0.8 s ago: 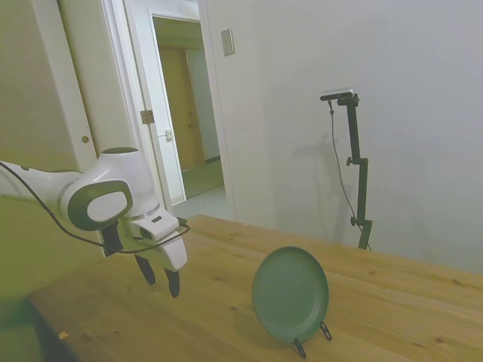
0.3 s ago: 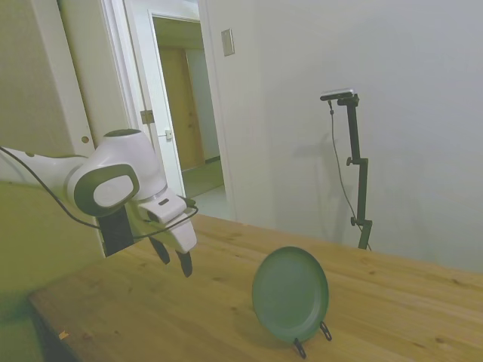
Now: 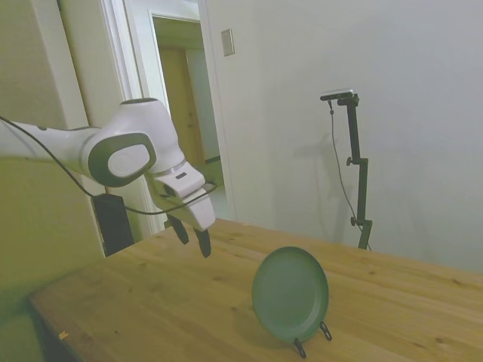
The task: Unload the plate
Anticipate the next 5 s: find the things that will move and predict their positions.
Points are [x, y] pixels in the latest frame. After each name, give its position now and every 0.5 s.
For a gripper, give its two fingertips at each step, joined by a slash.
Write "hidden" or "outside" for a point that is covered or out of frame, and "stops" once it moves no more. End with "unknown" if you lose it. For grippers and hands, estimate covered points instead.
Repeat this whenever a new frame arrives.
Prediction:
gripper: [205, 256]/[185, 244] [245, 240]/[225, 228] [255, 234]/[235, 219] [277, 234]/[253, 216] [294, 250]/[264, 229] [295, 267]/[265, 243] [282, 276]/[255, 253] [272, 276]/[246, 254] [273, 268]/[253, 251] [269, 264]/[262, 257] [267, 261]/[267, 260]

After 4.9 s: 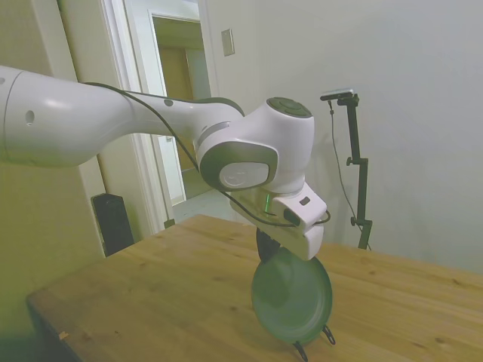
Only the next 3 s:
green plate: [292, 296] [298, 286] [292, 265] [275, 237] [254, 219] [234, 247] [234, 270]
gripper: [268, 261]/[267, 260] [271, 257]/[271, 257] [265, 234]/[265, 234] [247, 202]/[247, 202] [228, 189]/[228, 189] [216, 217]/[216, 217] [213, 249]/[213, 249]

